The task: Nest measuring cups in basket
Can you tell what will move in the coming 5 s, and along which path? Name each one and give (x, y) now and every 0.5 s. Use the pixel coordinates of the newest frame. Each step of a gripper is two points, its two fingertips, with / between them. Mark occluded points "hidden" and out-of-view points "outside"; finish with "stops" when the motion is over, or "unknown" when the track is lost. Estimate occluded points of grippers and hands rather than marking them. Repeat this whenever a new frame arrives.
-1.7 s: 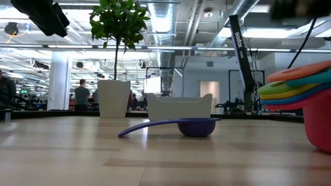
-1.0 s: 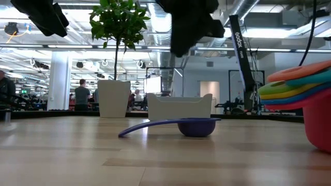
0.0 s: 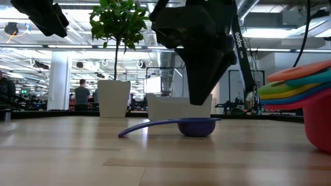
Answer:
small purple measuring cup: (184, 126) (184, 126) (187, 126) (194, 126) (190, 126) (184, 126) (184, 126) (183, 125) (180, 122) (180, 126) (180, 126)
robot's right gripper: (196, 103)/(201, 103) (200, 103)/(205, 103) (201, 118)/(207, 117) (202, 130)/(209, 129) (182, 108)/(191, 109) (200, 102)/(207, 101) (192, 102)/(198, 102) (196, 115)/(203, 114) (192, 118)/(199, 117) (196, 113)/(203, 112) (196, 118)/(202, 117)

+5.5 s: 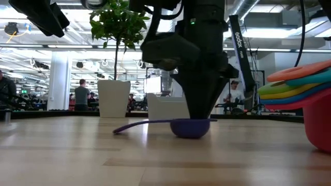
small purple measuring cup: (178, 127) (208, 71) (259, 59) (309, 46) (321, 27) (322, 22) (319, 67) (322, 69) stops
robot's right gripper: (197, 125)/(200, 124) (216, 66)/(216, 66) outside outside outside outside outside outside (318, 27)/(311, 44) outside outside

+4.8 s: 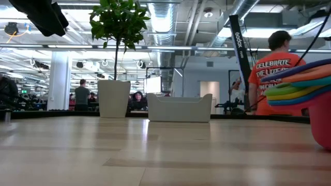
small purple measuring cup: (325, 70) (325, 69) (282, 75) (239, 82) (213, 85) (213, 85) (213, 85) (214, 88) (211, 94) stops
stack of colorful measuring cups: (327, 102) (327, 102) (281, 104) (234, 106) (206, 107) stops
robot's right gripper: outside outside (330, 143)/outside (253, 88)/(259, 92) outside (183, 33)/(185, 37) (203, 84)/(205, 85) (199, 93)/(201, 94) (193, 99)/(195, 100) (192, 64)/(193, 65) (251, 35)/(253, 36)

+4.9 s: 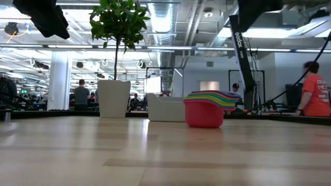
robot's left gripper: (67, 38)/(67, 38) (101, 66)/(101, 66) (153, 83)/(153, 83) (174, 80)/(174, 80) (166, 99)/(166, 99) (160, 105)/(160, 105) (173, 88)/(173, 88) (173, 97)/(173, 97) (173, 99)/(173, 99) (174, 106)/(174, 106) (191, 110)/(191, 110)
robot's right gripper: (242, 32)/(243, 33) (280, 58)/(281, 58) (275, 84)/(276, 84) (258, 94)/(259, 95) (246, 98)/(246, 99) (241, 97)/(241, 97) (227, 91)/(228, 93) (227, 90)/(228, 91) (226, 111)/(226, 111) (221, 109)/(222, 110) (220, 109)/(221, 109)

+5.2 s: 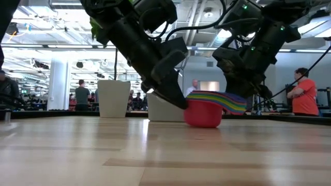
small purple measuring cup: (214, 96) (211, 96) (208, 97) (206, 98) (200, 96) (204, 97) (206, 98) (209, 97) (206, 97) (200, 97) (193, 97)
stack of colorful measuring cups: (208, 109) (204, 108) (201, 107) (200, 109) (197, 110) (199, 109) (199, 108) (199, 105) (196, 105) (193, 107) (189, 109)
robot's left gripper: (187, 108)/(187, 108) (184, 107)/(184, 107) (183, 106)/(183, 106) (180, 108)/(180, 108) (170, 110)/(170, 110) (180, 105)/(180, 105) (181, 105)/(181, 105) (190, 92)/(190, 92) (176, 103)/(176, 103) (161, 110)/(161, 110) (94, 69)/(94, 69)
robot's right gripper: (221, 109)/(221, 109) (220, 108)/(221, 109) (215, 104)/(216, 104) (214, 104)/(215, 104) (216, 107)/(217, 108) (212, 105)/(212, 105) (209, 102)/(209, 102) (207, 100)/(208, 100) (206, 98)/(206, 99) (217, 105)/(218, 105) (216, 92)/(218, 93)

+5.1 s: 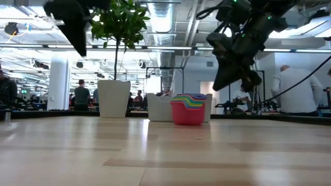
small purple measuring cup: (192, 97) (192, 97) (192, 97) (192, 97) (192, 97) (187, 96) (186, 96) (187, 96) (187, 96) (187, 95) (184, 91)
stack of colorful measuring cups: (188, 110) (188, 110) (188, 110) (188, 110) (188, 110) (184, 110) (182, 110) (181, 109) (180, 109) (180, 108) (176, 104)
robot's left gripper: (86, 59)/(86, 59) (66, 37)/(66, 37) (63, 35)/(63, 35) (59, 28)/(59, 28) stops
robot's right gripper: (212, 89)/(214, 90) (192, 54)/(196, 61) (202, 41)/(215, 53) (195, 82)/(212, 90) (190, 92)/(206, 100) (183, 103)/(199, 110) (186, 104)/(197, 109) (187, 105)/(196, 109) (185, 103)/(192, 107) (184, 103)/(191, 106) (179, 96)/(185, 100)

